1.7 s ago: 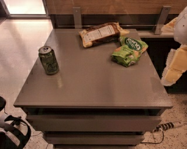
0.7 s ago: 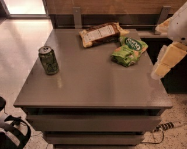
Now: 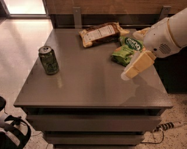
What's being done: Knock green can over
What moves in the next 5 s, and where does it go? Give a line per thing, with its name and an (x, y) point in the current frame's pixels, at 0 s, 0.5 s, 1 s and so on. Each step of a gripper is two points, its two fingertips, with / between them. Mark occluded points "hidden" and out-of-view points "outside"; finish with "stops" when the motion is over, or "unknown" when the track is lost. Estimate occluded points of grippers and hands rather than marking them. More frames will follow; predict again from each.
robot gripper: (124, 77)/(134, 34) (96, 79)/(110, 39) (70, 78)/(91, 43) (68, 76)/(88, 41) (65, 72)/(84, 40) (60, 70)/(80, 40) (53, 70)/(74, 41) (47, 71)/(69, 42) (41, 72)/(64, 44) (37, 72)/(59, 46) (38, 67)/(52, 50)

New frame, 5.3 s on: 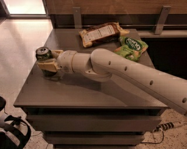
green soda can: (46, 61) (45, 62) (50, 61) (57, 60) (62, 58) (65, 56) (66, 56) (64, 60) (62, 62) stops
robot gripper: (38, 64)/(48, 53) (37, 64)/(48, 53) (41, 64)/(51, 52) (48, 63)/(58, 51) (53, 62)/(62, 50) (57, 61)/(64, 49) (59, 62)/(65, 49) (58, 66)/(63, 53) (56, 69)/(61, 56) stops

